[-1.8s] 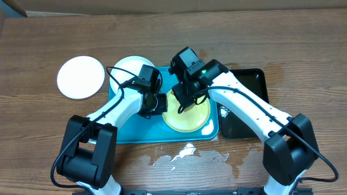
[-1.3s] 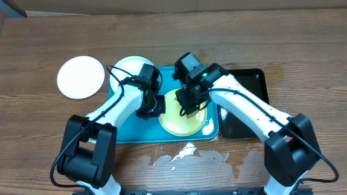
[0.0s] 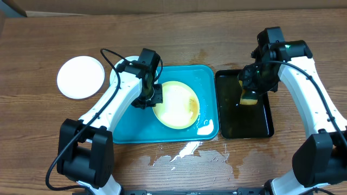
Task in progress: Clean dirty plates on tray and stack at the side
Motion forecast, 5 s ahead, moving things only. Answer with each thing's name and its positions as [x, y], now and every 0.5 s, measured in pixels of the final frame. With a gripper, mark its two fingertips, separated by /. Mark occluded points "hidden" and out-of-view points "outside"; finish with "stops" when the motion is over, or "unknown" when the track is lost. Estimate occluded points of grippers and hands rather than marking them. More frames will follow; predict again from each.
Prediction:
yellow plate: [176, 105] [177, 100] [179, 83] [191, 76] [212, 69] [228, 59] [246, 53] [241, 51] [209, 75] [193, 103] [193, 110]
yellow-green sponge: [248, 94] [248, 94] [249, 97] [252, 101] [257, 104] [259, 105] [260, 105] [260, 105] [252, 102] [227, 95] [205, 100]
robot's left gripper: [152, 104]/[152, 104] [153, 99]/[153, 99] [154, 83]/[154, 83] [167, 76]/[167, 76] [184, 65]/[184, 65] [201, 56]/[201, 56] [224, 45]/[224, 46] [217, 40]/[217, 40] [186, 72]/[186, 72] [170, 94]/[170, 94] [170, 106]/[170, 106]
robot's right gripper: [248, 90]/[248, 90] [248, 90]/[248, 90] [249, 93]/[249, 93] [252, 98]/[252, 98] [259, 101]/[260, 101] [259, 101]/[260, 102] [260, 101]/[261, 102] [260, 101]/[261, 102] [255, 98]/[255, 98] [225, 91]/[225, 91] [202, 96]/[202, 96]

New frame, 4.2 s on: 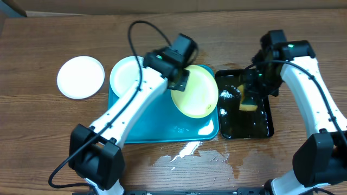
yellow plate: [194, 92] [193, 108] [193, 111] [193, 111] [193, 111] [192, 110] [189, 109] [186, 105] [183, 102] [173, 86] [164, 70]
yellow-green sponge: [247, 100] [217, 95] [198, 102] [191, 106] [196, 108] [201, 109] [207, 105] [213, 92] [225, 89] [240, 90] [256, 91]
robot's left gripper: [172, 81]/[172, 81] [170, 102]/[170, 102] [171, 106]/[171, 106] [171, 106]/[171, 106] [171, 106]/[171, 106] [170, 106]/[170, 106] [166, 104]/[166, 104] [162, 104]/[162, 104] [160, 104]/[160, 104] [144, 86]/[144, 86] [144, 73]/[144, 73]
robot's right gripper: [245, 96]/[246, 96] [212, 89]/[212, 89] [196, 99]/[196, 98] [187, 105]/[187, 105] [193, 105]/[193, 105] [204, 105]/[204, 105] [209, 103]/[209, 103] [211, 82]/[211, 82] [229, 83]/[229, 83] [254, 85]/[255, 86] [258, 85]/[260, 86]

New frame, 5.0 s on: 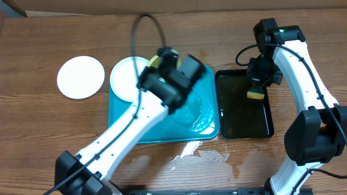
yellow plate: [164, 70] [128, 73] [93, 76] [73, 78] [76, 77] [80, 77] stops
white plate: [134, 79] [134, 79] [134, 79] [134, 79] [134, 79] [134, 79] [134, 79] [140, 81] [151, 94] [158, 94] [165, 93]
yellow-green sponge: [256, 91] [255, 91] [255, 90] [253, 91] [250, 94] [246, 97] stops
robot's left gripper: [144, 73]/[144, 73] [137, 68]/[137, 68] [73, 77]/[73, 77] [56, 92]/[56, 91] [69, 90]/[78, 81] [103, 89]/[117, 81] [104, 80]/[119, 75] [118, 87]/[118, 87] [129, 100]/[130, 99] [139, 102]/[151, 101] [141, 99]/[153, 98]
robot's right gripper: [258, 85]/[260, 86] [258, 85]/[260, 85] [257, 84]/[259, 85] [256, 83]/[258, 84] [247, 83]/[252, 84] [240, 89]/[251, 91] [240, 88]/[251, 90] [239, 88]/[251, 90] [238, 88]/[253, 90] [240, 86]/[255, 89] [242, 90]/[249, 91]

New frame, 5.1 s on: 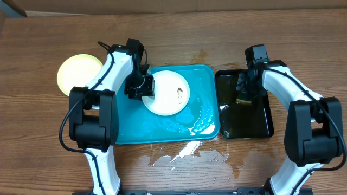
white plate: [166, 93] [166, 93] [166, 93] [166, 93] [166, 93] [166, 93] [166, 93] [169, 93] [175, 93] [179, 94] [179, 99]
robot's left gripper: [143, 99]/[154, 98] [142, 98]/[155, 96] [143, 97]/[155, 96] [141, 97]/[156, 96] [142, 97]/[156, 95] [142, 96]/[156, 95] [141, 96]/[157, 95] [142, 96]/[157, 94] [155, 99]/[161, 98] [154, 90]/[160, 90] [156, 101]/[156, 101]
robot's right gripper: [245, 90]/[246, 91] [241, 87]/[253, 89] [245, 86]/[247, 87] [242, 91]/[255, 94] [242, 99]/[250, 101] [250, 93]/[251, 93] [249, 94]/[249, 94] [245, 96]/[245, 96] [239, 96]/[239, 96] [240, 97]/[240, 97] [242, 98]/[243, 98]

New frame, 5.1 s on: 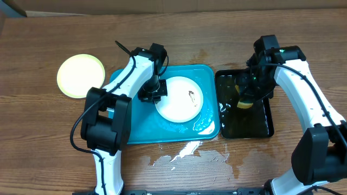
yellow-green sponge: [244, 97] [245, 97] [233, 97] [198, 96] [192, 102] [190, 106] [188, 108] [188, 107] [189, 105] [191, 102] [191, 95]
robot's right gripper: [243, 98]/[244, 98] [245, 97]/[245, 97] [232, 97]/[233, 97] [194, 98]/[194, 98] [190, 100]/[190, 99] [184, 107]/[196, 99] [190, 112]/[199, 107] [197, 114]/[197, 113] [199, 109]/[199, 109] [199, 107]/[199, 107] [199, 100]/[199, 100]

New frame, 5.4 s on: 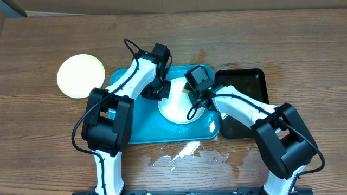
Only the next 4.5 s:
yellow-green sponge: [191, 90] [188, 86] [185, 76] [183, 74] [180, 83] [182, 82] [184, 80] hidden hidden hidden
robot's left gripper: [159, 100]/[159, 100] [159, 100]/[159, 100] [159, 100]/[159, 100] [159, 100]/[159, 100] [159, 100]/[159, 100] [159, 100]/[159, 100] [160, 98]/[160, 98] [159, 100]/[160, 100] [153, 107]/[162, 108] [161, 110]/[163, 110]
robot's right gripper: [202, 96]/[202, 96] [199, 91]/[199, 91] [196, 86]/[196, 86] [192, 84]/[192, 84] [190, 93]/[190, 93] [194, 88]/[194, 88] [197, 83]/[197, 83] [221, 67]/[221, 67] [239, 81]/[239, 81] [249, 95]/[249, 95]

